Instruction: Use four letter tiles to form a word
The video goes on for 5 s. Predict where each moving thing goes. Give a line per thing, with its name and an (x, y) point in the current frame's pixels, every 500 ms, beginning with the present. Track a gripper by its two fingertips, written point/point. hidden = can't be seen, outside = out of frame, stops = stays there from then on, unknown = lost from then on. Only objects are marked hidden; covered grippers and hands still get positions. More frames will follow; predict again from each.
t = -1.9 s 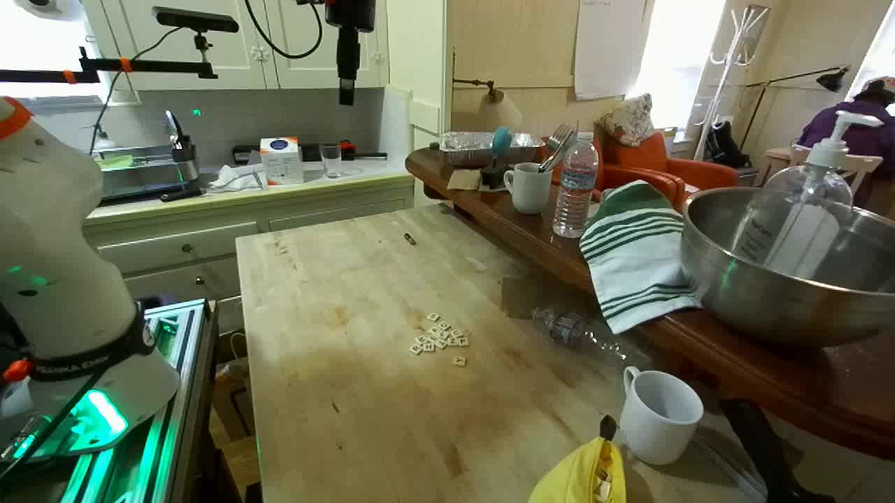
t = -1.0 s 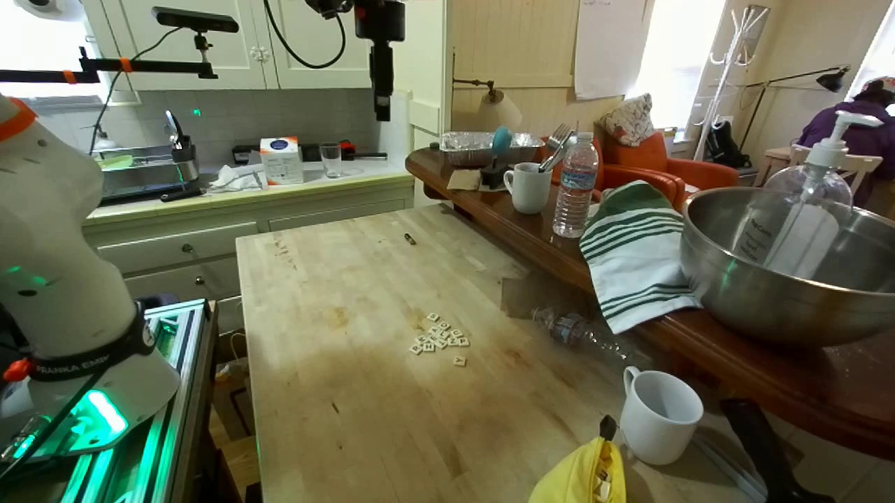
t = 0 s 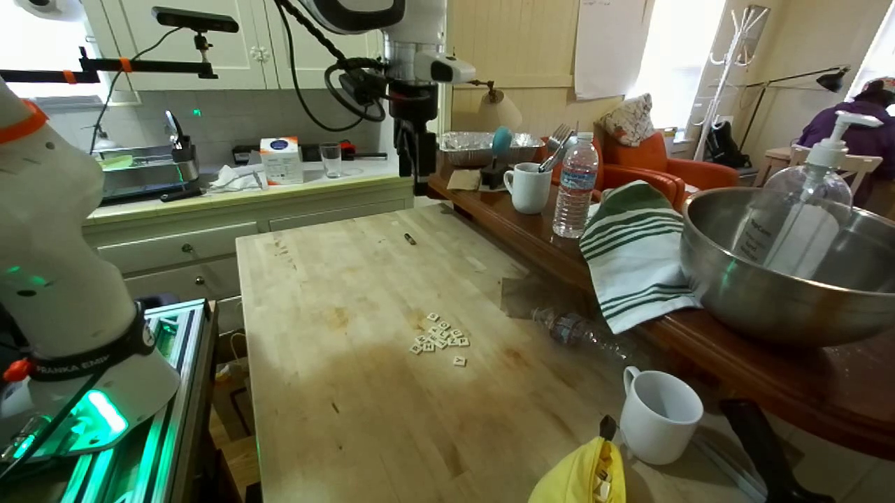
gripper: (421, 196)/(407, 178) (422, 196)/(407, 178) (424, 203)/(407, 185) (433, 238)/(407, 219) (429, 269)/(399, 251) (429, 270)/(399, 251) (433, 277)/(402, 262) (435, 296)/(422, 291) (433, 309)/(433, 309) (432, 315)/(432, 315) (439, 308)/(439, 308)

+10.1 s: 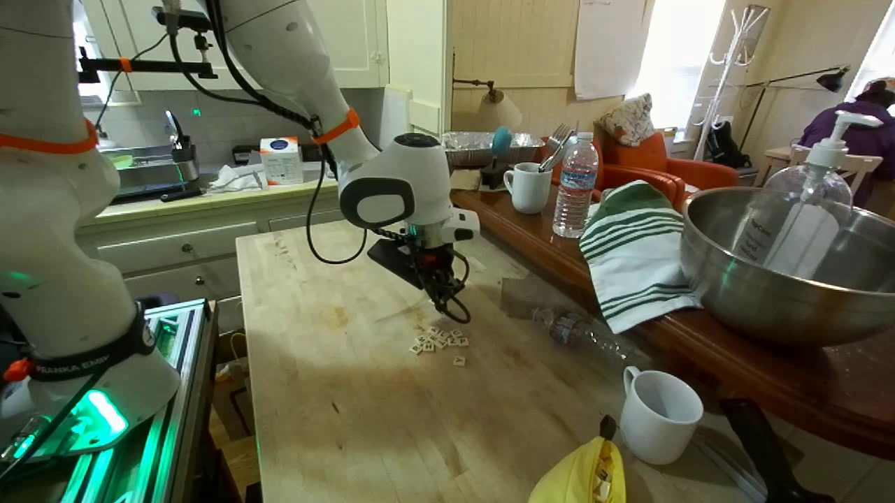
gripper: (442, 308)/(441, 308) (441, 306)/(440, 305) (439, 302)/(439, 302) (439, 302)/(439, 302) (439, 302)/(439, 302) (437, 302)/(437, 302) (437, 299)/(437, 298) (447, 297)/(447, 297) (455, 315)/(455, 315) (459, 329)/(459, 329) (465, 333)/(464, 333)

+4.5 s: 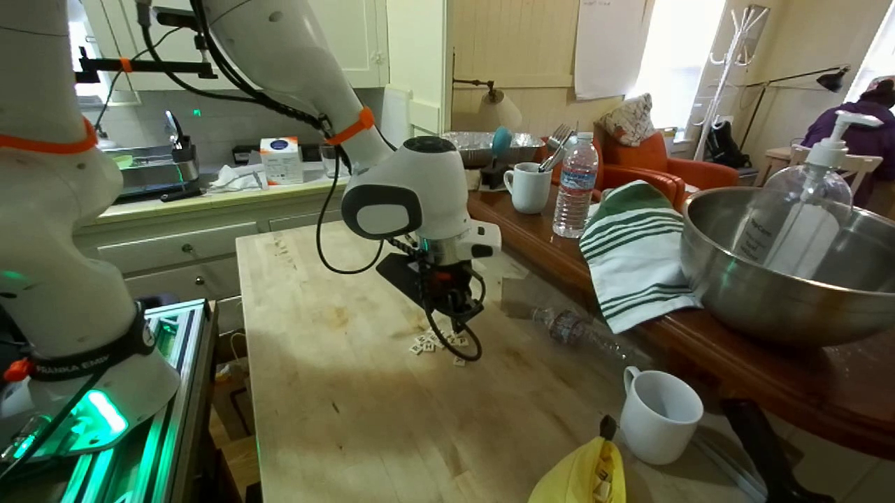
cream letter tile: (456, 333) hidden hidden hidden hidden hidden hidden hidden hidden (446, 307) hidden
gripper: (459, 330)/(459, 330) (465, 333)/(464, 333) (461, 325)/(461, 324) (458, 318)/(458, 317) (456, 313)/(456, 313) (454, 310)/(454, 310) (452, 307)/(452, 307) (452, 306)/(451, 306) (455, 302)/(454, 302) (463, 308)/(463, 308) (472, 330)/(471, 330)

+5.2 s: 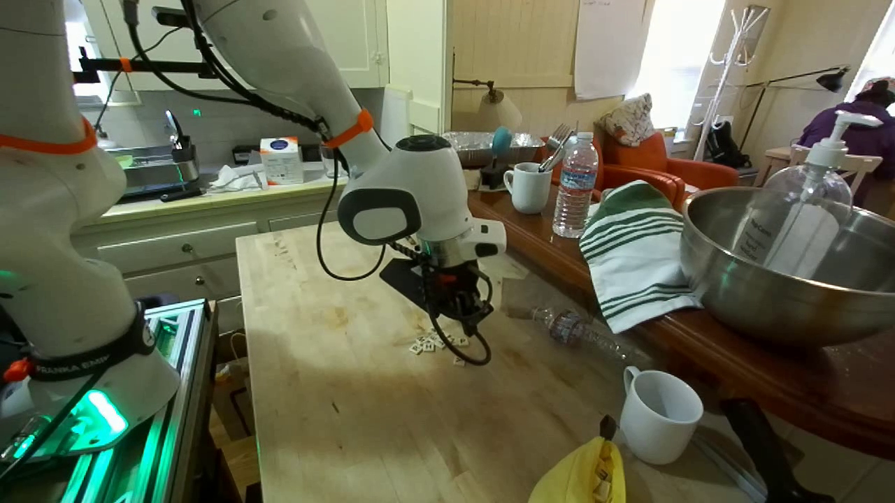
cream letter tile: (461, 341) (461, 341) (461, 341) (460, 338) (457, 329) (454, 322) (452, 316) stops
gripper: (471, 333)/(471, 333) (466, 336)/(466, 335) (464, 339)/(463, 339) (463, 335)/(462, 335) (459, 327)/(459, 326) (455, 318)/(455, 318) (453, 313)/(453, 313) stops

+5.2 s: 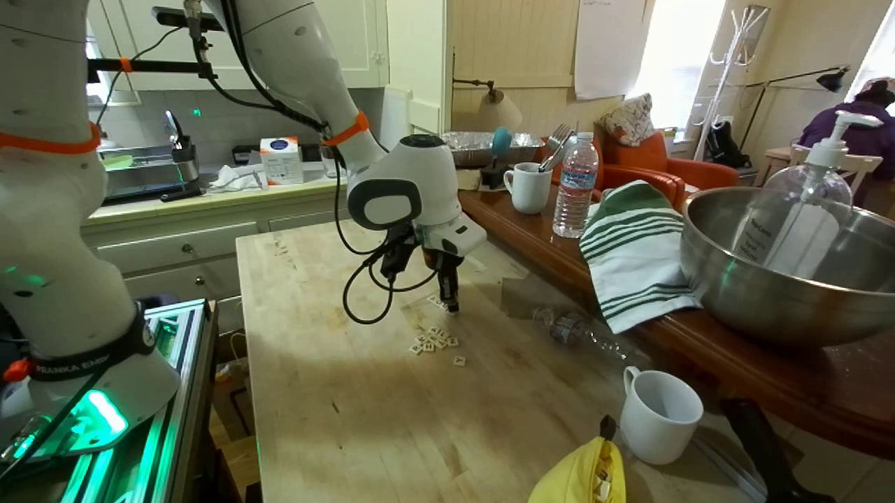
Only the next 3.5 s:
gripper: (454, 309)/(454, 309) (454, 309)/(454, 309) (454, 309)/(454, 308) (450, 307)/(450, 307) (451, 306)/(451, 306) (452, 295)/(452, 295) (449, 288)/(439, 277) (449, 287)/(419, 269)

